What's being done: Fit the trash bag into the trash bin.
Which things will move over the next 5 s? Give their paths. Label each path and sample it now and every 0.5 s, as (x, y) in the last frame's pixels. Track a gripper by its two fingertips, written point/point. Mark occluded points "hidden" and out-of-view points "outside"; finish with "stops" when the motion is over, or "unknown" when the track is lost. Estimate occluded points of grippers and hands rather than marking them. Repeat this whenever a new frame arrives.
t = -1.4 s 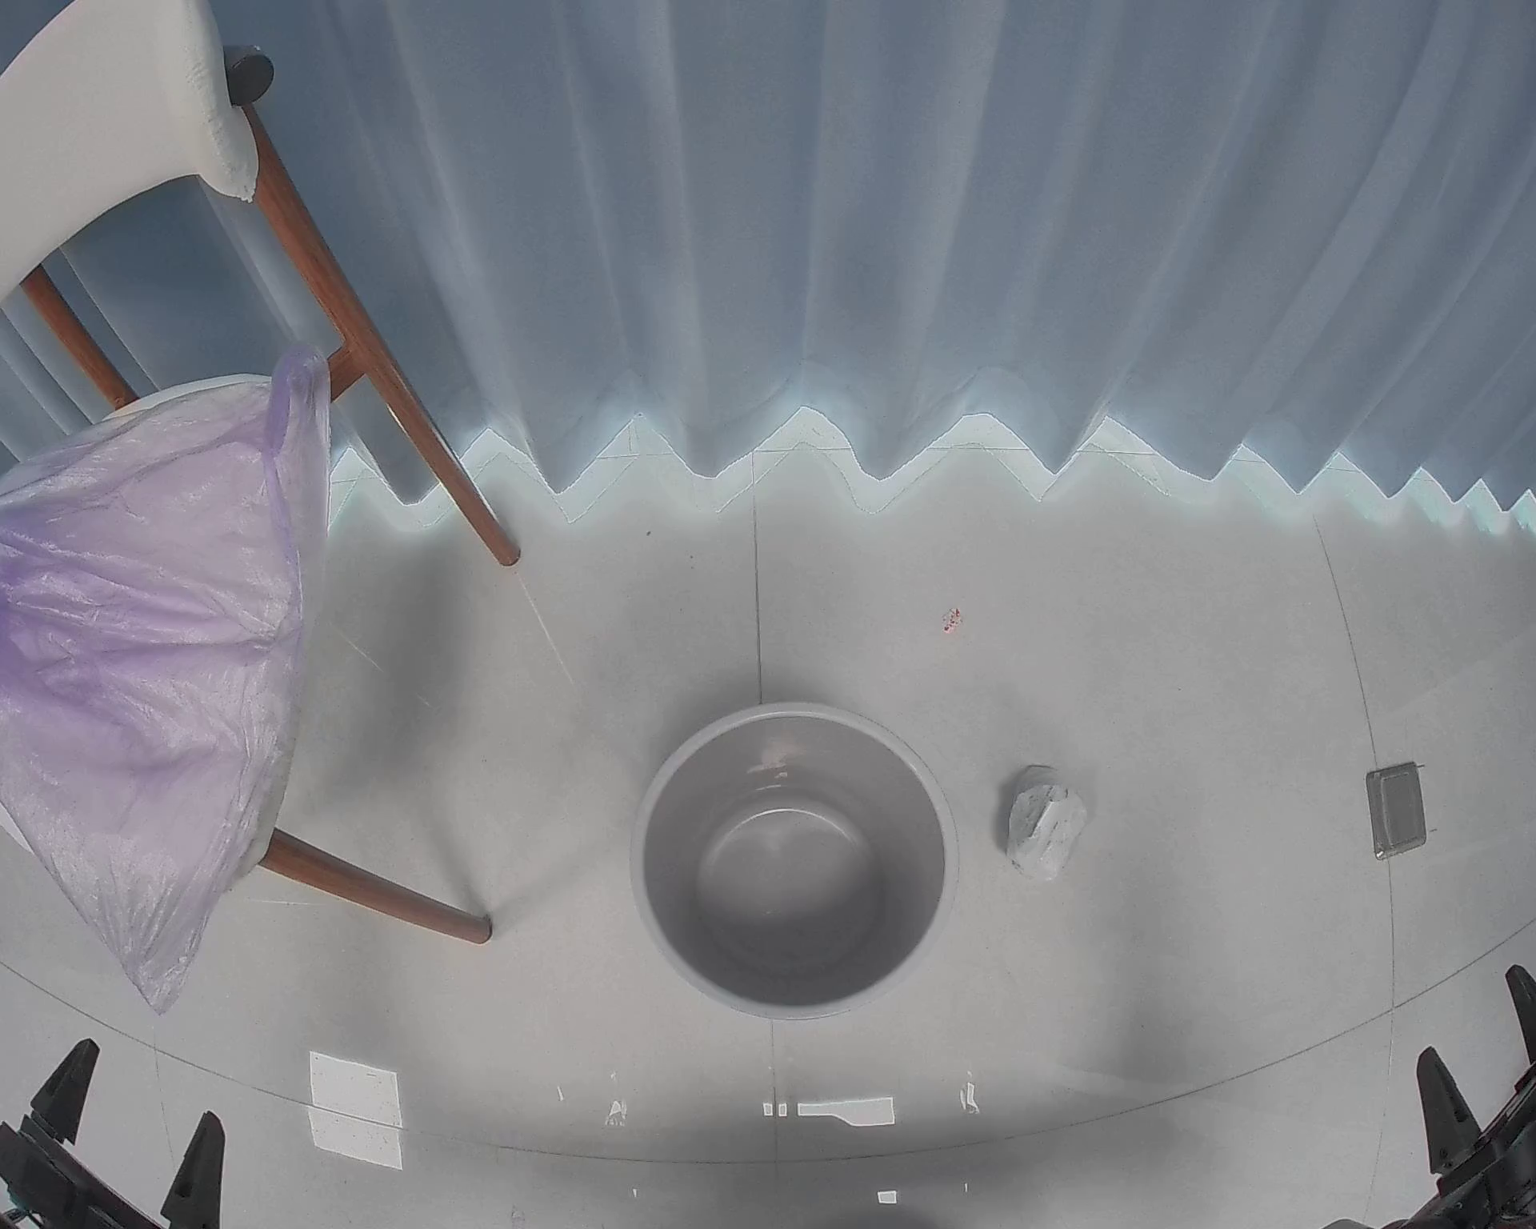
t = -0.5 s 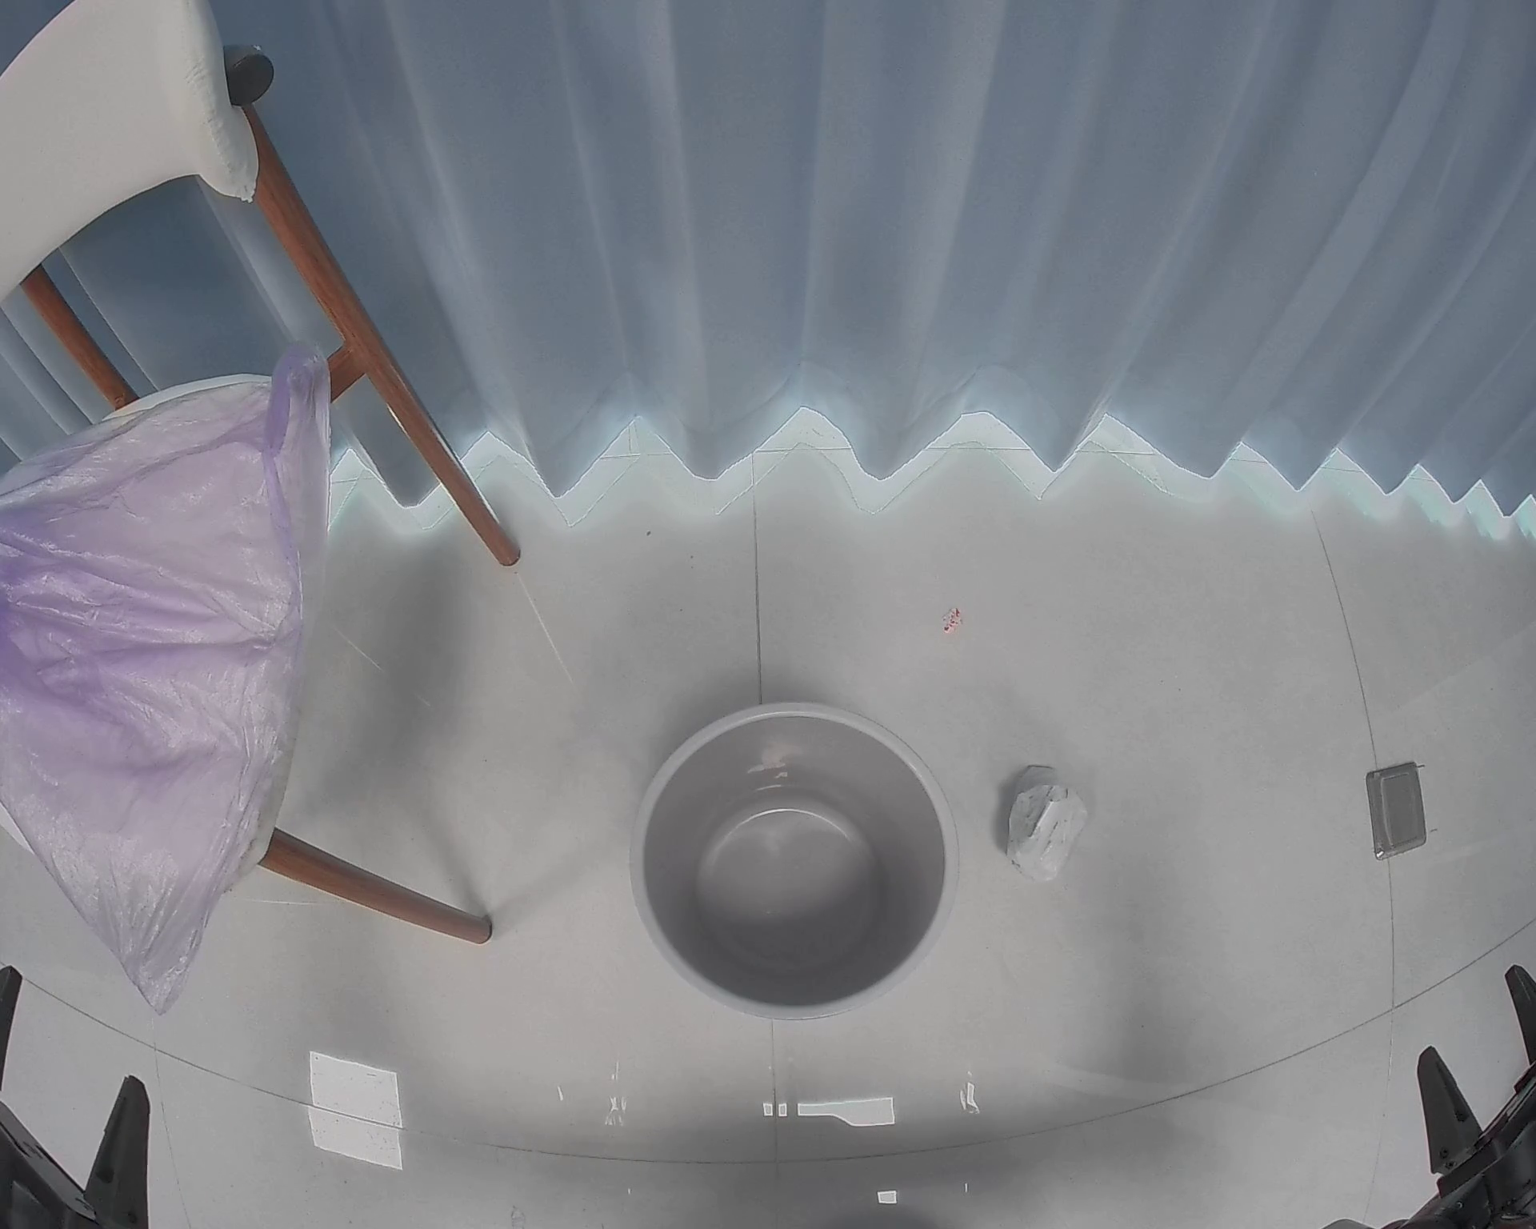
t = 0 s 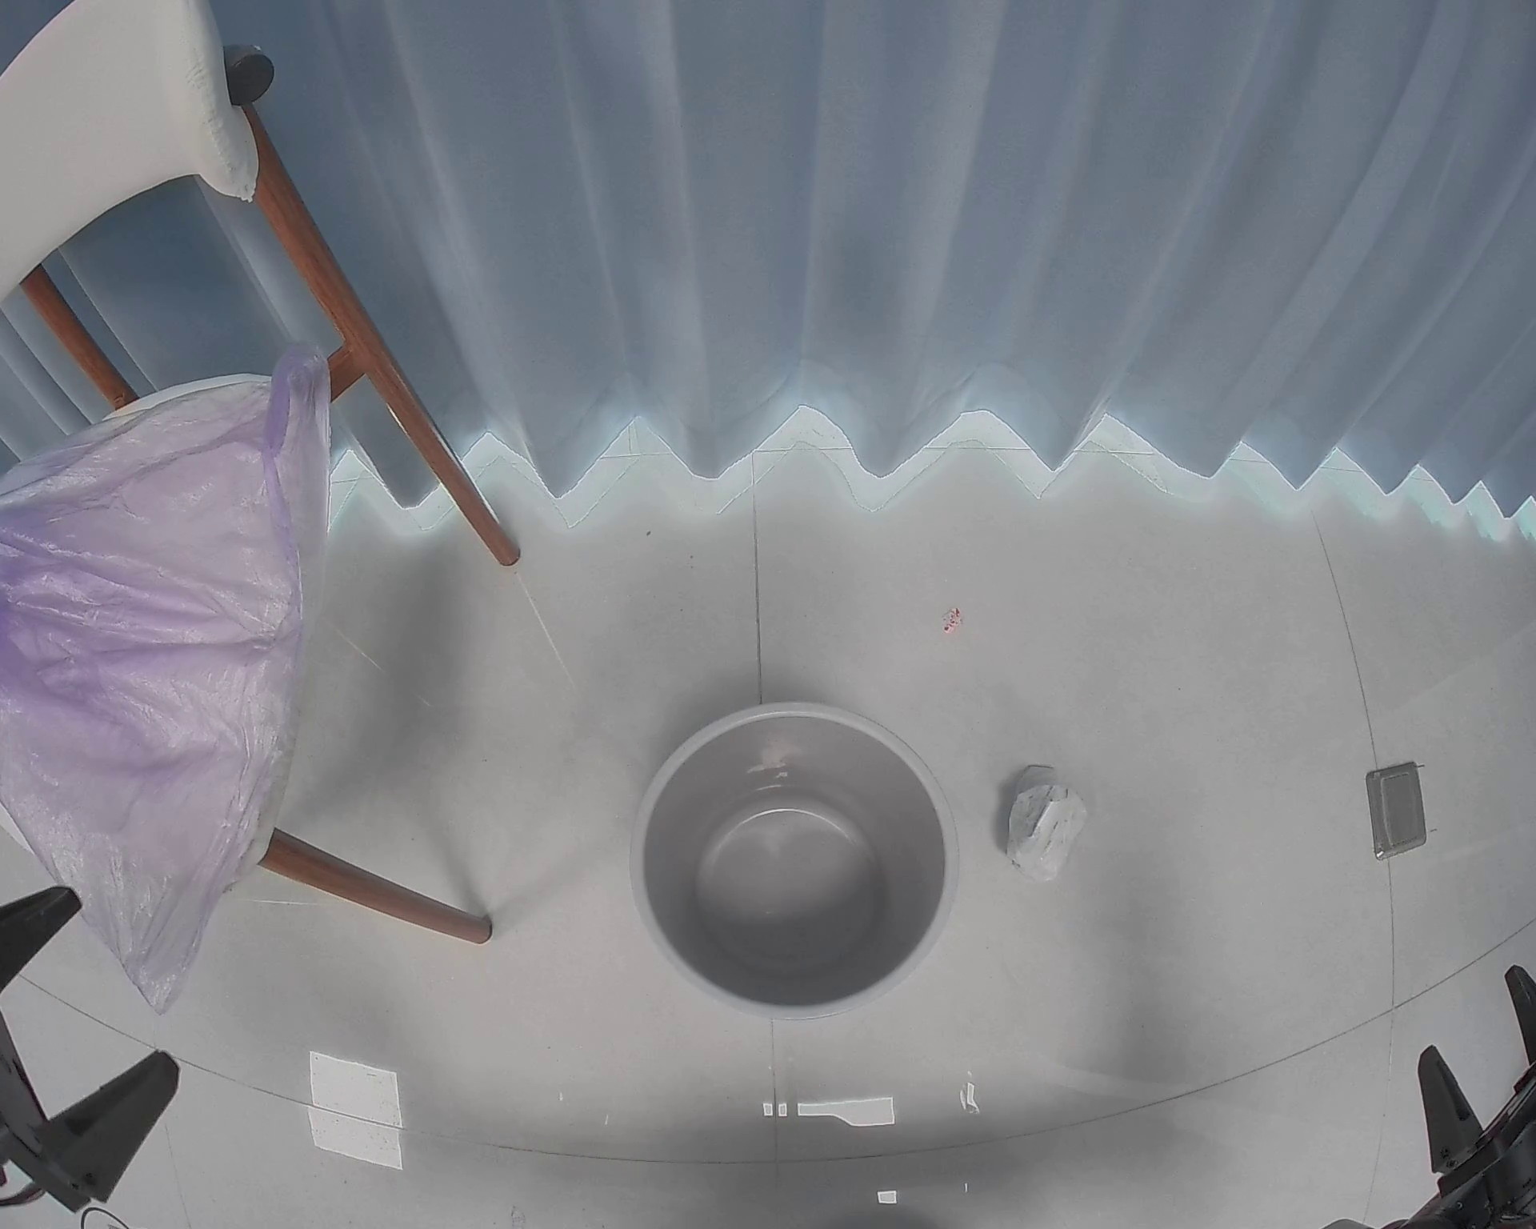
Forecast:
purple trash bag: (144, 653) (144, 653) (144, 653) (144, 653) (144, 653) (144, 653) (127, 650) (104, 644) (101, 618) (126, 587) (217, 573)
robot's left gripper: (76, 897)/(166, 1058) (138, 710)/(245, 802) (207, 605)/(340, 649) (220, 590)/(363, 646) (209, 594)/(340, 662) (215, 589)/(339, 652) (234, 603)/(241, 606) (172, 575)/(179, 576) (148, 550)/(153, 550) (141, 478)/(145, 476) (210, 463)/(212, 462)

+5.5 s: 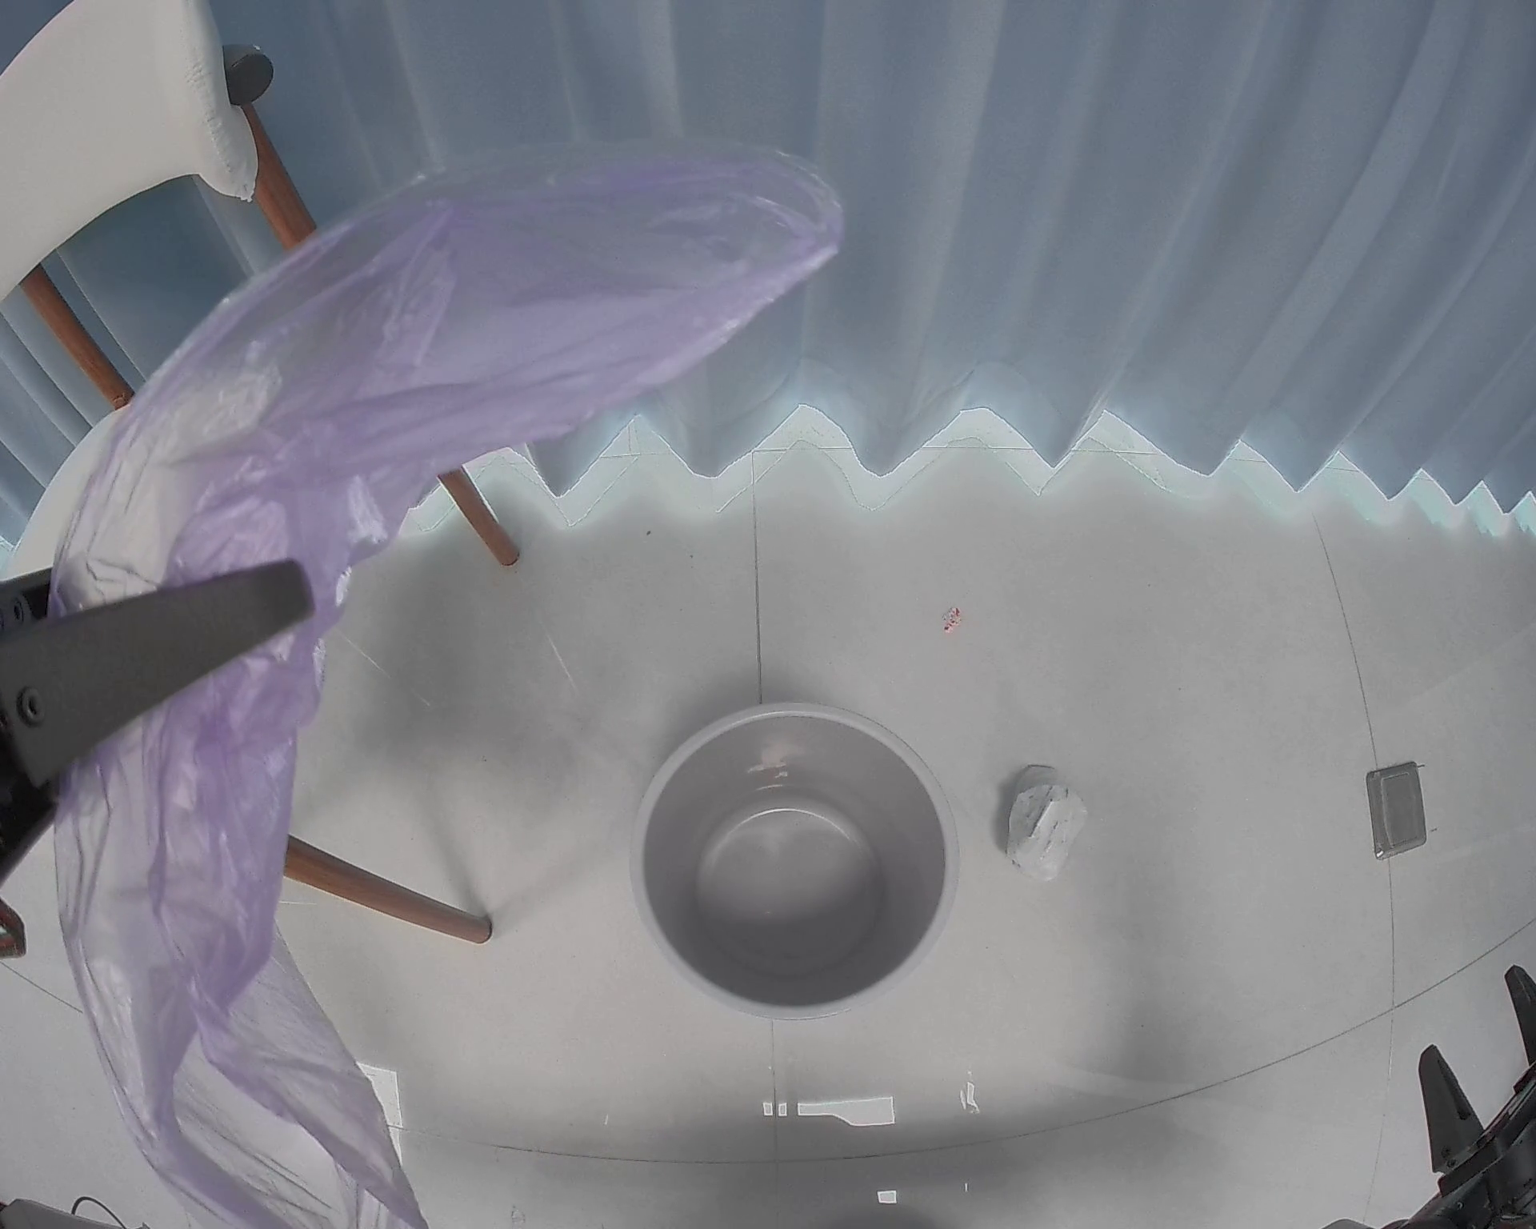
purple trash bag: (324, 564) (564, 636) (828, 804) (792, 858) (742, 835) (746, 771) (807, 790) (822, 840) (835, 865) (847, 873) (853, 879)
robot's left gripper: (298, 589)/(293, 593) (564, 823)/(561, 836) (851, 919)/(857, 930) (762, 783)/(766, 789) (600, 781)/(605, 786) (665, 642)/(673, 646) (747, 752)/(755, 755) (772, 889)/(779, 894) (841, 946)/(848, 951) (892, 936)/(899, 941) (905, 946)/(912, 950)
robot's right gripper: (1424, 1060)/(1503, 982) (1425, 1059)/(1503, 982) (1425, 1059)/(1503, 982) (1425, 1058)/(1504, 982) (1425, 1058)/(1504, 982) (1425, 1058)/(1504, 982) (1425, 1059)/(1503, 982) (1423, 1061)/(1503, 982) (1422, 1063)/(1503, 982) (1483, 1006)/(1530, 917) (1332, 992)/(1378, 957)

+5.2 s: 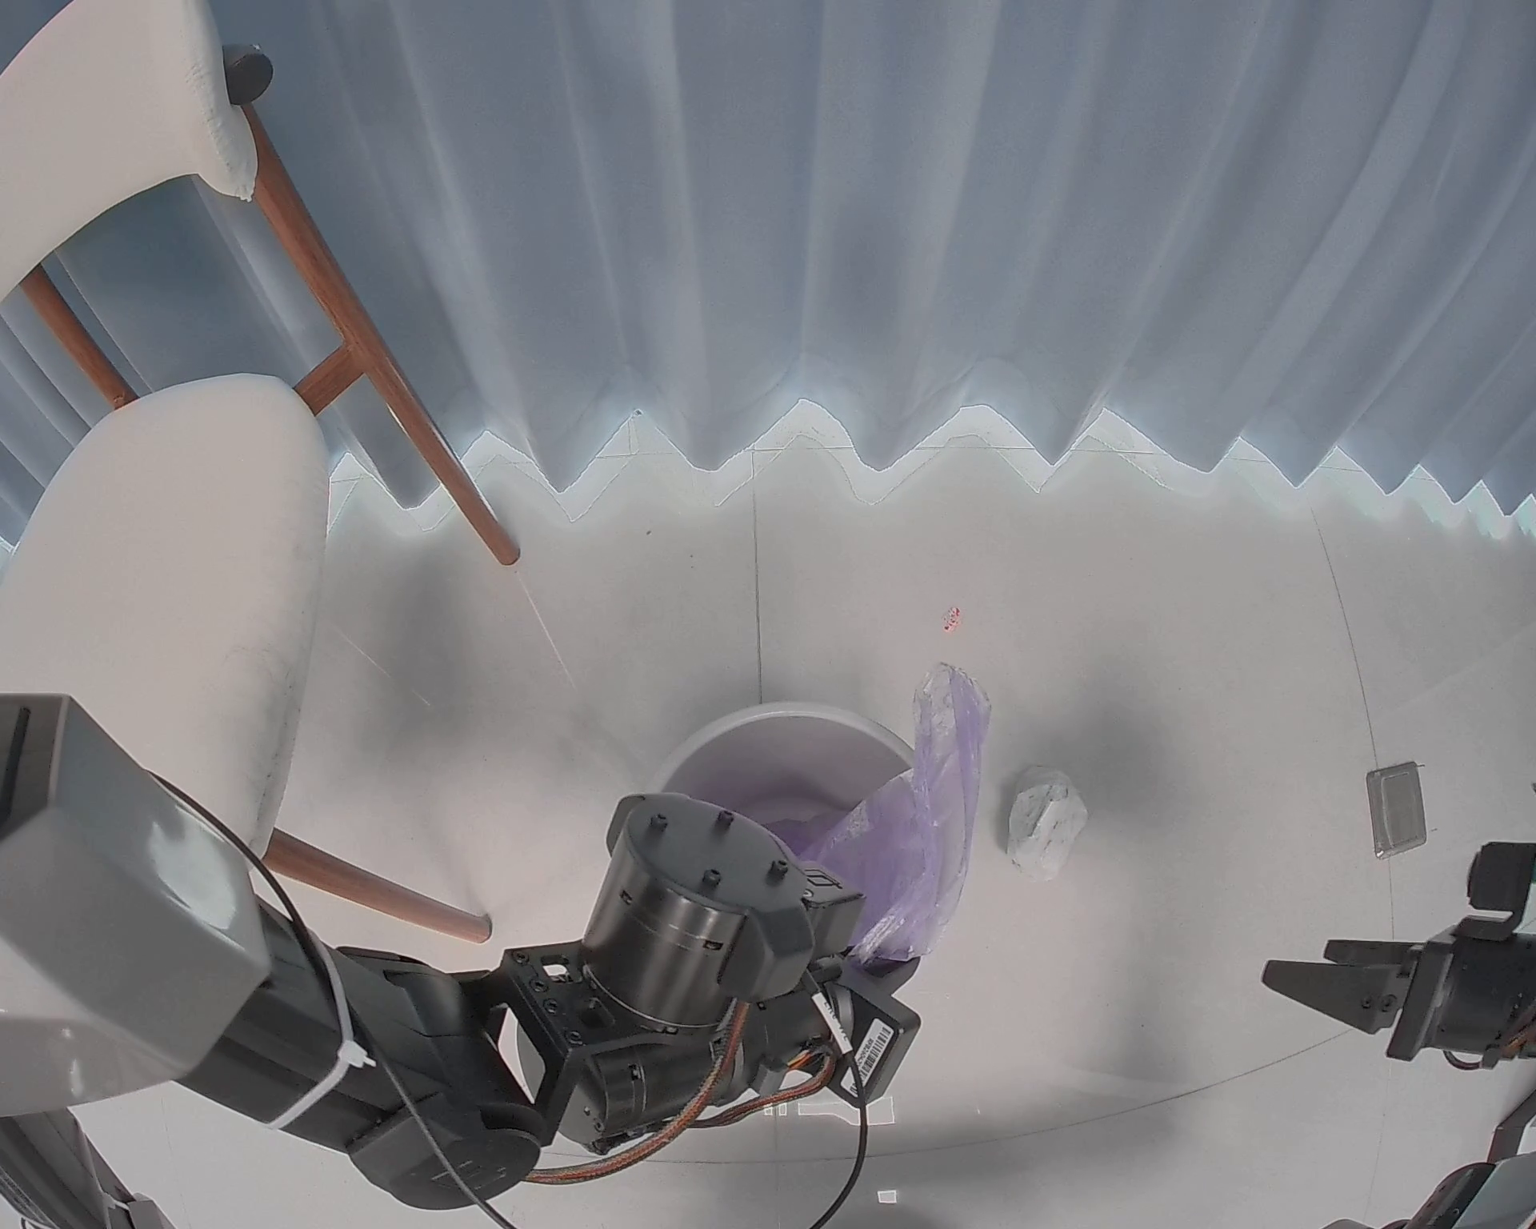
purple trash bag: (854, 881) (850, 891) (850, 893) (854, 898) (858, 894) (858, 893) (866, 899) (869, 907) (861, 912) (843, 912) (827, 890)
robot's left gripper: (903, 956)/(910, 961) (893, 976)/(900, 980) (891, 980)/(899, 985) (899, 992)/(906, 997) (893, 989)/(900, 993) (887, 984)/(895, 989) (885, 987)/(893, 992) (878, 986)/(916, 1010) (778, 938)/(922, 1028) (719, 933)/(859, 1018) (800, 970)/(807, 974)
robot's right gripper: (1270, 983)/(1327, 963) (1117, 956)/(1197, 932) (1000, 921)/(1100, 902) (940, 877)/(1051, 866) (935, 821)/(1051, 822) (946, 829)/(1062, 833) (945, 843)/(1035, 846) (1000, 854)/(1007, 854) (1013, 854)/(1020, 854) (1012, 850)/(1019, 851) (1009, 840)/(1016, 840)

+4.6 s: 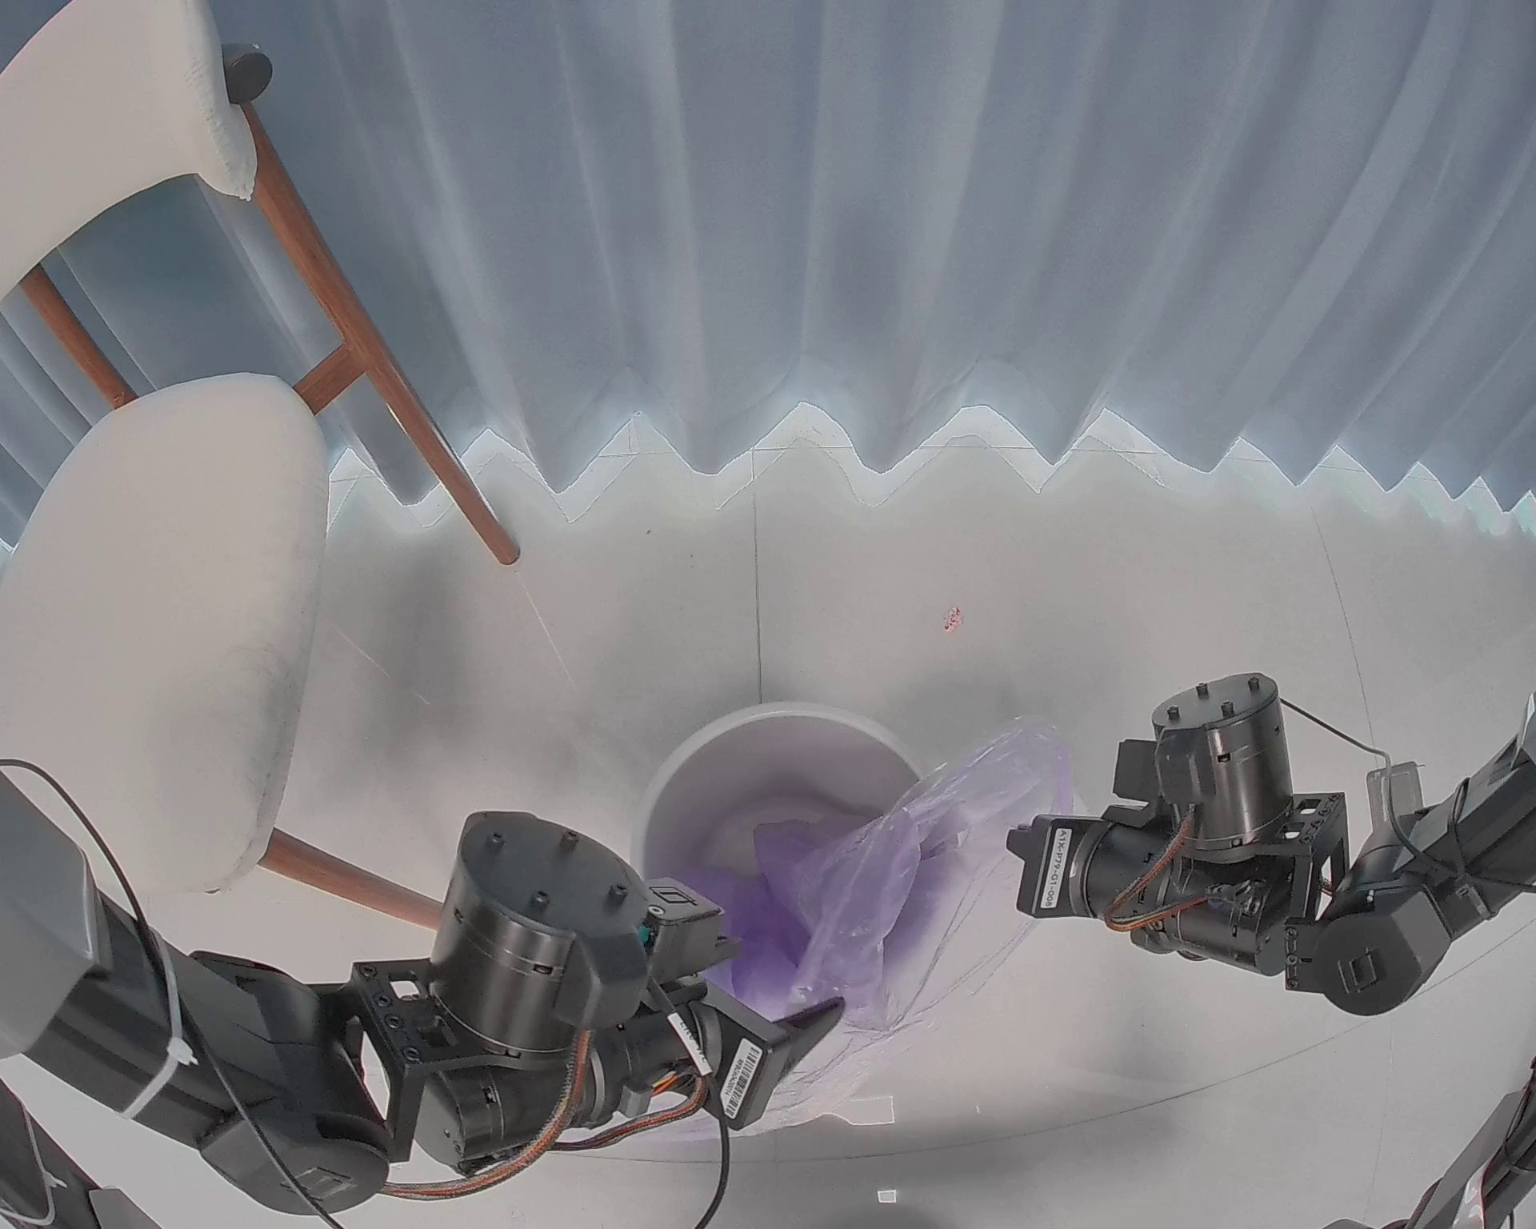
purple trash bag: (840, 912) (824, 885) (807, 858) (785, 811) (791, 795) (804, 782) (802, 786) (796, 800) (792, 811) stops
robot's left gripper: (740, 949)/(834, 1006) (798, 956)/(805, 961) (740, 829)/(747, 830) (694, 718)/(700, 715) (684, 720)/(689, 717) (670, 714)/(675, 711) (643, 719)/(648, 716) (626, 753)/(631, 751) (612, 804)/(616, 802) (616, 823)/(620, 820) (625, 818)/(630, 815)
robot's right gripper: (1012, 848)/(1019, 848) (1006, 837)/(1013, 837) (964, 800)/(970, 800) (923, 692)/(929, 692) (969, 675)/(973, 674) (960, 642)/(964, 642) (948, 655)/(951, 655) (940, 688)/(943, 687) (951, 712)/(955, 711) (940, 721)/(1004, 713) (1008, 652)/(1062, 685)

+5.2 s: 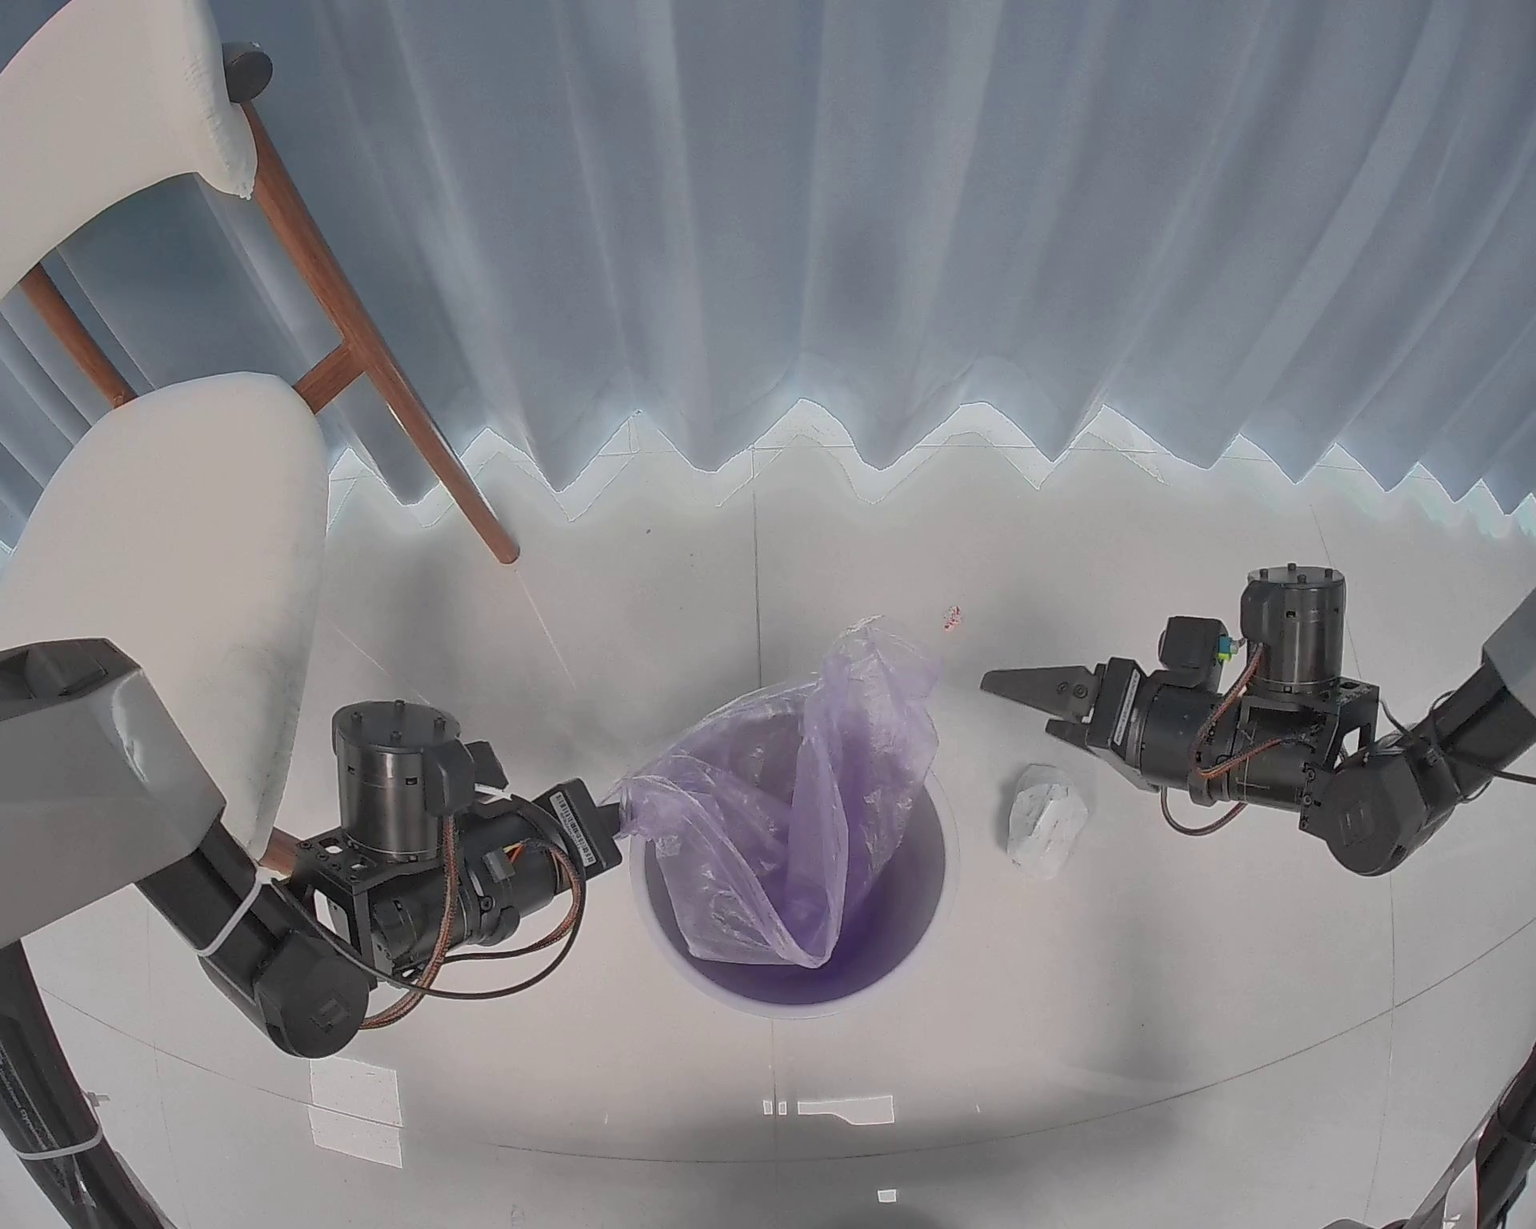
purple trash bag: (787, 811) (785, 816) (785, 816) (804, 797) (824, 777) (823, 793) (816, 819) (809, 845) (787, 878) (780, 874) (785, 850)
robot's left gripper: (628, 816)/(633, 814) (646, 829)/(652, 827) (649, 832)/(654, 830) (642, 832)/(647, 830) (615, 858)/(620, 856) (615, 870)/(620, 868) (611, 913)/(616, 912) (590, 973)/(595, 972) (553, 994)/(558, 994) (538, 1002)/(543, 1003) (542, 962)/(548, 963)
robot's right gripper: (988, 691)/(1050, 736) (845, 753)/(946, 756) (804, 770)/(913, 737) (855, 781)/(872, 776) (1020, 744)/(1025, 743) (1063, 800)/(1068, 800) (1032, 842)/(1037, 841) (1003, 915)/(1008, 914) (981, 980)/(986, 978) (984, 975)/(989, 974) (991, 937)/(997, 936)

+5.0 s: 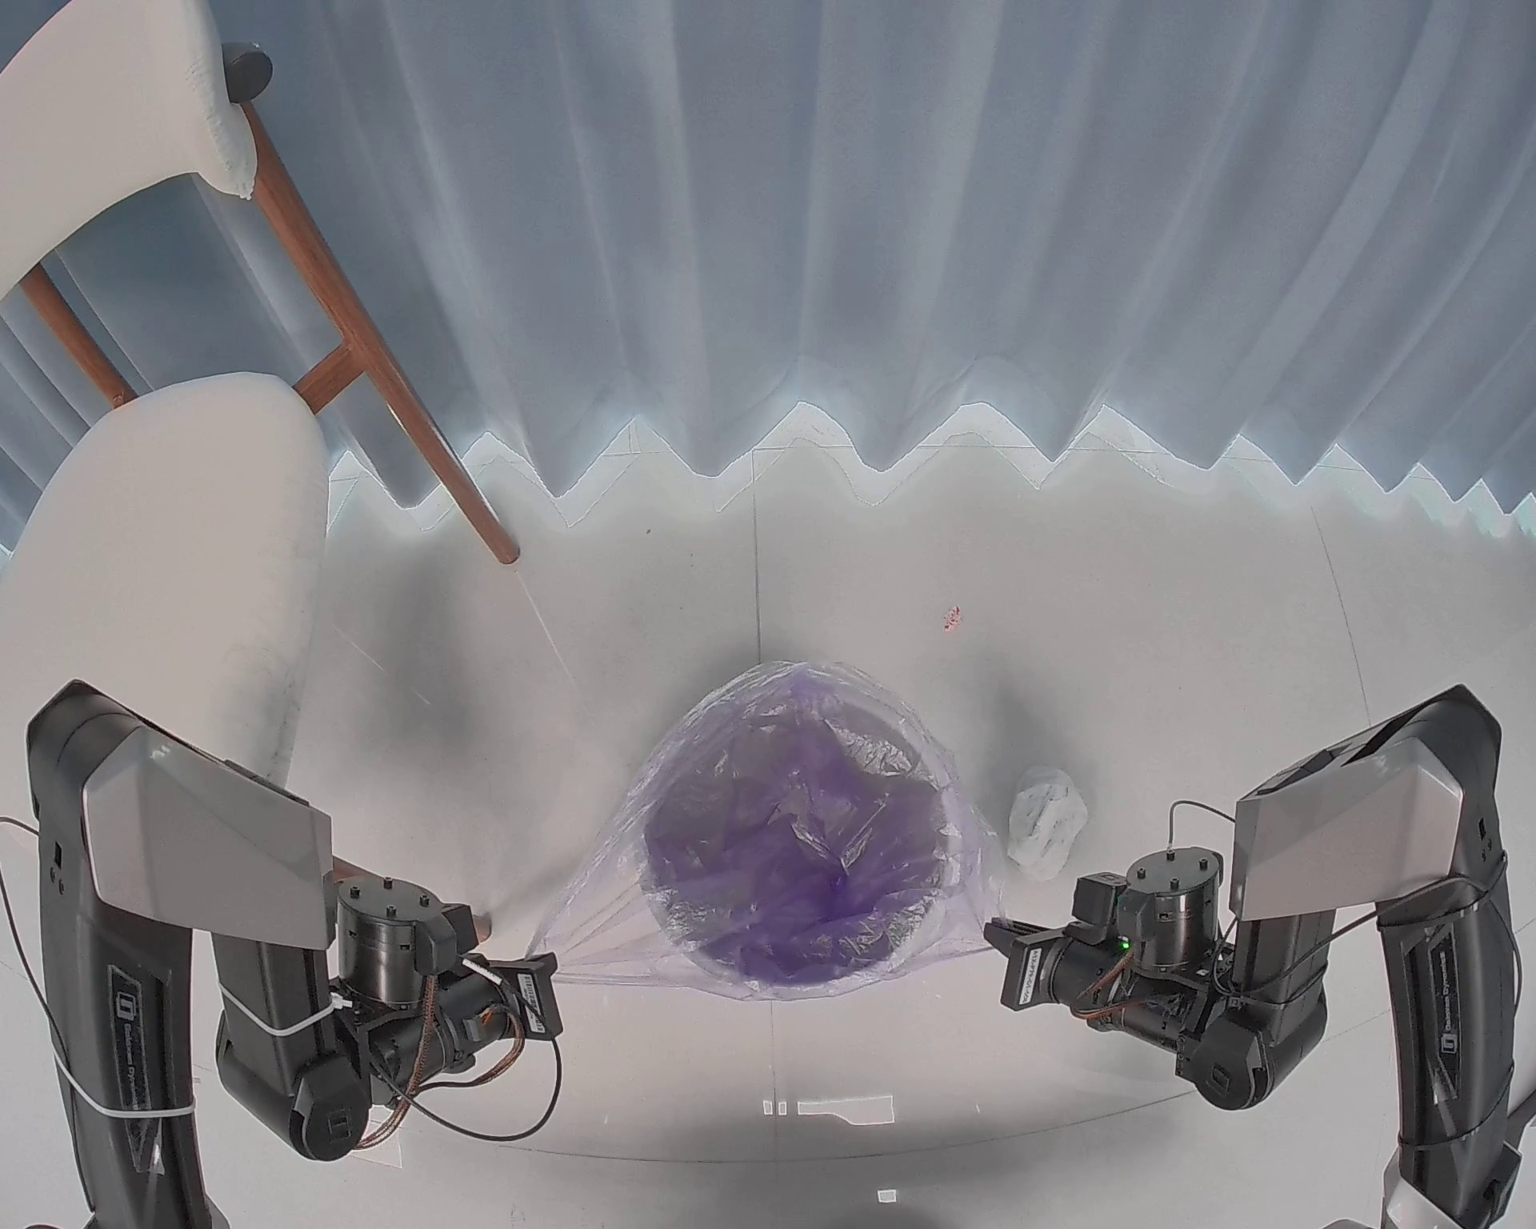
robot's left gripper: (542, 962)/(548, 963) (493, 956)/(598, 955) (448, 911)/(556, 908) (421, 758)/(523, 751) (492, 641)/(586, 605) (595, 631)/(705, 654) (635, 683)/(744, 708) (647, 714)/(759, 743) (637, 725)/(747, 752) (676, 705)/(682, 707) (632, 681)/(637, 682)
robot's right gripper: (991, 937)/(997, 936) (975, 989)/(1062, 967) (1039, 992)/(1127, 966) (1115, 923)/(1199, 905) (1155, 974)/(1234, 946) (1146, 996)/(1221, 961) (1140, 1005)/(1215, 968) (1137, 1011)/(1212, 972) (1133, 1025)/(1210, 985) stops

